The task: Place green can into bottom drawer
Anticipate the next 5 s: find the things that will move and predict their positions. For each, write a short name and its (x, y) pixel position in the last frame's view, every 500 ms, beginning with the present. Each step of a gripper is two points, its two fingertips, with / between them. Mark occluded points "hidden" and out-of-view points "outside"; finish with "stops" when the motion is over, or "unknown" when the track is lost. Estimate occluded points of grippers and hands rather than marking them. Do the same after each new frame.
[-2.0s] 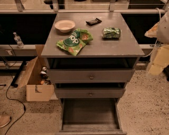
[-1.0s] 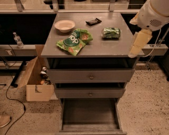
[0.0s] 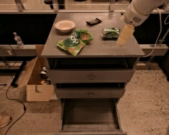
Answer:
green soda can: (111, 33) (111, 33) (111, 33) (111, 33) (111, 33) (109, 34) (109, 34) (114, 32) (117, 34) (118, 36) (120, 43)
robot gripper: (119, 46)/(120, 19) (116, 43)/(120, 18) (114, 42)/(120, 18) (112, 42)/(118, 21) (109, 41)/(114, 25) (109, 39)/(112, 27) (109, 39)/(111, 28) (114, 37)/(116, 26) (118, 39)/(119, 27) (119, 42)/(120, 30) (120, 48)/(122, 36)

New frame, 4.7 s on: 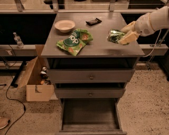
green soda can: (119, 37) (121, 45) (124, 54) (116, 73) (112, 81) (110, 85) (107, 94) (104, 103) (101, 107) (99, 109) (98, 112)
robot gripper: (119, 42)/(121, 31) (121, 51)/(123, 38) (123, 60)/(126, 46) (115, 78)/(119, 66) (112, 86)/(116, 75) (110, 91)/(114, 79) (107, 100)/(111, 89) (103, 108)/(107, 98) (101, 112)/(104, 102) (99, 114)/(103, 105) (98, 117)/(101, 108)

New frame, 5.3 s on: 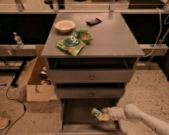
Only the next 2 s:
robot gripper: (98, 118)/(102, 110) (97, 119)/(101, 112) (95, 120)/(101, 111) (94, 120)/(101, 110) (92, 120)/(101, 108)

